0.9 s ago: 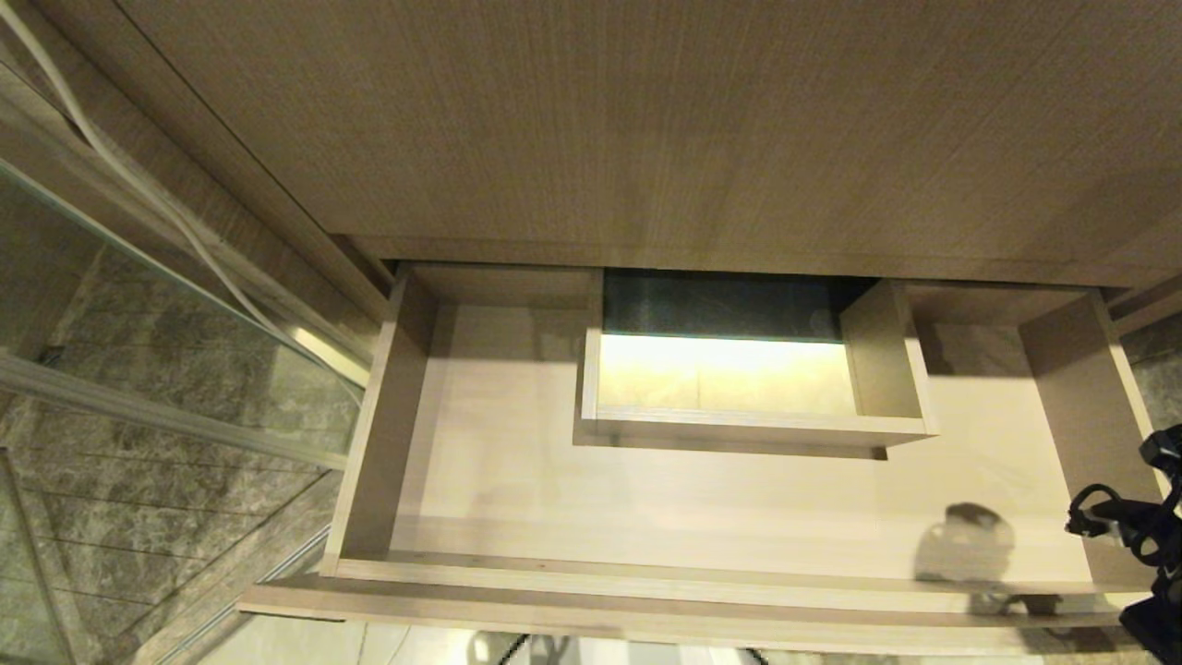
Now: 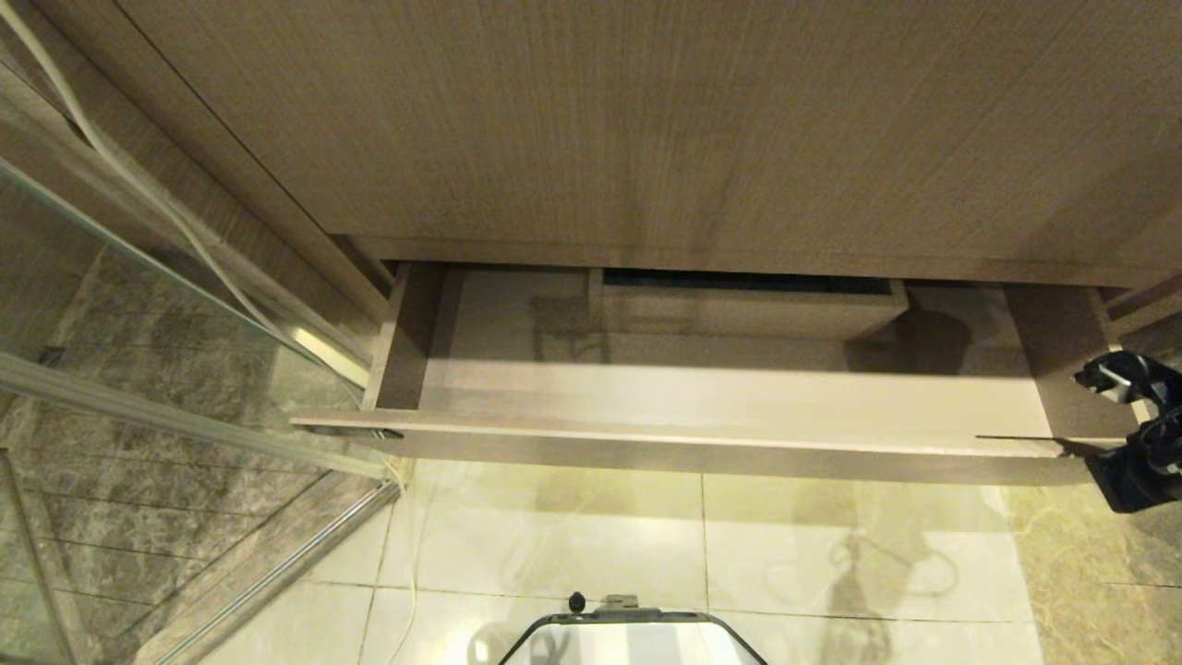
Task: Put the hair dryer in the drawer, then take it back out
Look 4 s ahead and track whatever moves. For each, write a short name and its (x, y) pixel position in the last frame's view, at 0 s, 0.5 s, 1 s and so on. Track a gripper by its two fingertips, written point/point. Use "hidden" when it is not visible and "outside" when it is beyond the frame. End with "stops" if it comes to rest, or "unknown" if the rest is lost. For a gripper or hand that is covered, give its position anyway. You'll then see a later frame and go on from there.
light wooden drawer: (733, 369) (731, 343) (729, 317) (728, 299) stops
right gripper: (1075, 379)/(1086, 366) (1104, 357)/(1114, 345) (1133, 336)/(1143, 324) (1152, 321)/(1162, 310) outside outside outside outside outside

